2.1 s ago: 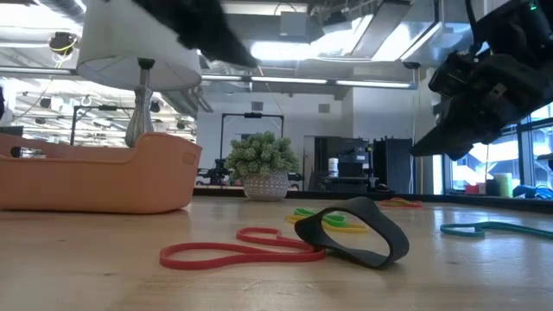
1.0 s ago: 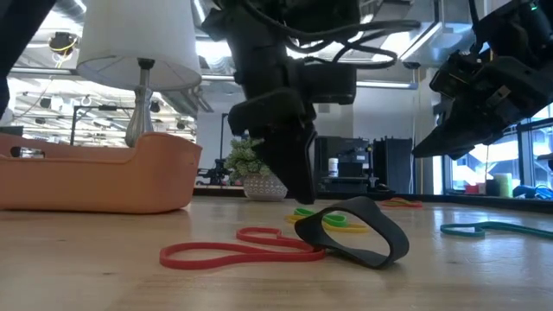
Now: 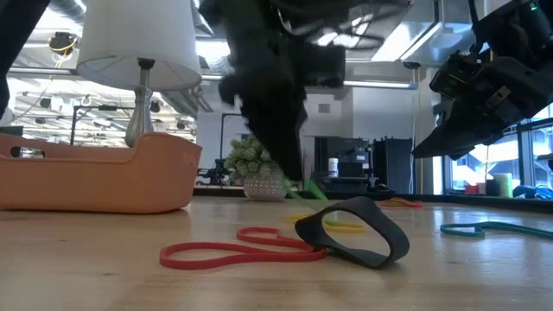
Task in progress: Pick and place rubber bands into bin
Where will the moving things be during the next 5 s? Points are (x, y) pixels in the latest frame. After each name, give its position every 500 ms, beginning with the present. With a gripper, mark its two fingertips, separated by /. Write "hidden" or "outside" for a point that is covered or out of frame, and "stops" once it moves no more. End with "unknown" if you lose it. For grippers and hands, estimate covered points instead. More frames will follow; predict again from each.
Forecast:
green rubber band: (311, 199) (237, 86) (112, 141) hidden hidden hidden hidden hidden hidden hidden hidden
robot's left gripper: (298, 183)/(298, 183) (238, 79)/(238, 79) (119, 136)/(119, 136) (73, 165)/(74, 165) (78, 157)/(80, 157) (188, 97)/(190, 95) (261, 87)/(261, 87) (239, 111)/(239, 111) (217, 83)/(217, 82) stops
robot's right gripper: (415, 153)/(414, 154) (417, 157)/(416, 158) (418, 160)/(418, 161) (417, 159)/(417, 160) (417, 159)/(417, 160) (417, 159)/(417, 160) (416, 158)/(416, 159) (386, 131)/(386, 133) (385, 142)/(398, 145) (393, 192)/(405, 192) (392, 204)/(399, 204)

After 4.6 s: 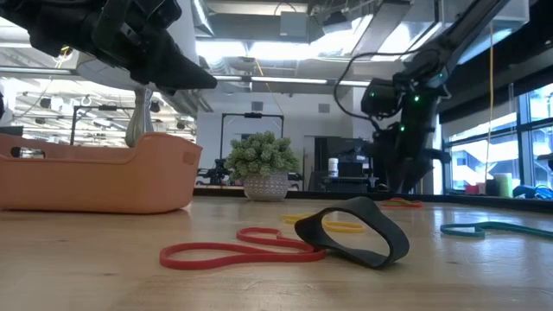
green rubber band: (395, 201) (393, 201) (392, 198) (388, 185) (384, 173) hidden hidden hidden hidden hidden hidden
red rubber band: (400, 204) (399, 204) (397, 203) (393, 196) (389, 189) (380, 201) (377, 206) (378, 201) (379, 163) (293, 86) (185, 79)
robot's left gripper: (216, 84)/(216, 84) (215, 86)/(215, 86) (215, 87)/(215, 87) (215, 87)/(215, 87) (215, 87)/(215, 87) (215, 87)/(215, 87) (215, 87)/(215, 87) (215, 87)/(215, 87) (207, 91)/(207, 91) (171, 96)/(171, 96) (151, 68)/(150, 68)
robot's right gripper: (391, 196)/(402, 196) (390, 203)/(396, 203) (390, 198)/(390, 198) (380, 167)/(381, 167) (373, 163)/(374, 164) (376, 164)/(381, 168) (384, 209)/(392, 209) (387, 206)/(387, 206) (377, 130)/(378, 130) (320, 36)/(320, 36) (227, 2)/(227, 2)

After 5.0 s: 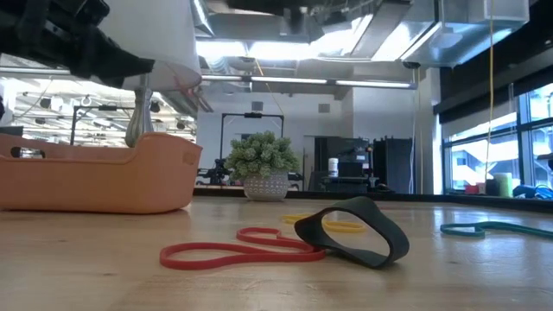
yellow rubber band: (324, 223) (324, 223) (324, 223) (324, 223) (324, 223) (324, 223) (324, 223) (324, 223) (324, 223) (324, 223) (301, 174)
robot's left gripper: (151, 68)/(150, 68) (147, 64)/(147, 64) (146, 72)/(146, 72) (149, 73)/(149, 73) (149, 73)/(149, 73) (152, 94)/(152, 94) (202, 81)/(202, 81) (290, 88)/(290, 88) (324, 171)/(318, 174) (307, 227)/(300, 235) (289, 215)/(289, 215)
robot's right gripper: (227, 2)/(227, 2) (153, 67)/(153, 67) (144, 141)/(146, 141) (150, 138)/(162, 141) (164, 143)/(174, 143) (269, 73)/(271, 78) (386, 116)/(385, 118) (420, 167)/(420, 168) stops

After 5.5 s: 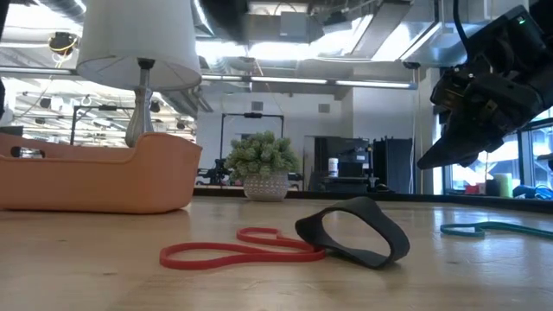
green rubber band: hidden hidden hidden hidden hidden hidden hidden hidden hidden (411, 115) (287, 73)
robot's left gripper: (244, 43)/(244, 43) (132, 107)/(132, 107) (74, 174)/(73, 174) (118, 130)/(117, 130) (214, 65)/(214, 63) (193, 83)/(193, 83) (144, 84)/(144, 84) (130, 64)/(130, 63) (131, 63)/(131, 63) (131, 63)/(131, 63) (130, 59)/(130, 58)
robot's right gripper: (419, 165)/(419, 166) (419, 165)/(419, 166) (419, 165)/(418, 166) (419, 165)/(419, 166) (425, 172)/(424, 173) (503, 161)/(503, 161) outside outside outside (446, 137)/(446, 137) (287, 54)/(287, 54)

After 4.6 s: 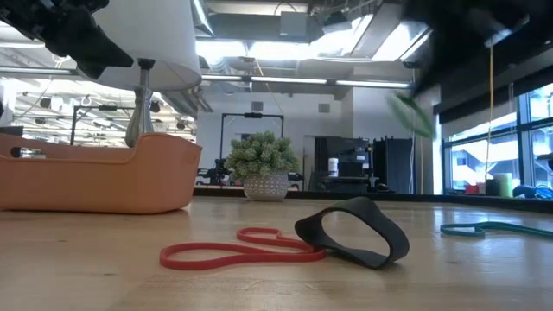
green rubber band: (411, 115) (256, 63) (138, 131) hidden (116, 160) hidden hidden hidden hidden hidden hidden
robot's left gripper: (131, 63)/(131, 63) (131, 54)/(131, 53) (129, 50)/(129, 50) (129, 51)/(129, 51) (129, 52)/(129, 52) (129, 52)/(129, 52) (129, 52)/(128, 52) (128, 51)/(128, 51) (134, 47)/(134, 47) (149, 50)/(149, 50) (242, 53)/(241, 52)
robot's right gripper: (409, 106)/(409, 106) (258, 53)/(258, 53) (134, 104)/(134, 104) (124, 169)/(126, 169) (123, 164)/(132, 164) (147, 142)/(154, 144) (204, 99)/(205, 101) (307, 113)/(307, 114) (414, 164)/(414, 165) (444, 190)/(444, 190) (443, 189)/(442, 189)

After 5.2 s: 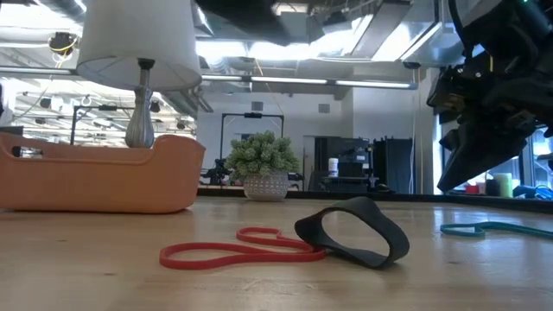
wide black rubber band: (353, 232) (353, 232) (350, 235) (334, 214) (264, 10) (143, 69) hidden hidden hidden hidden hidden
robot's left gripper: (286, 47)/(282, 44) (358, 113)/(348, 113) (371, 202)/(350, 208) (350, 251)/(342, 254) (278, 30)/(278, 30) (154, 83)/(154, 83) (93, 170)/(93, 170) (85, 208)/(84, 209) (104, 175)/(100, 175) (91, 156)/(86, 156) (145, 89)/(145, 89)
robot's right gripper: (443, 189)/(442, 189) (443, 189)/(443, 189) (442, 188)/(441, 188) (442, 187)/(441, 188) (443, 188)/(442, 188) (444, 188)/(443, 189) (436, 184)/(435, 184) (421, 182)/(420, 182) stops

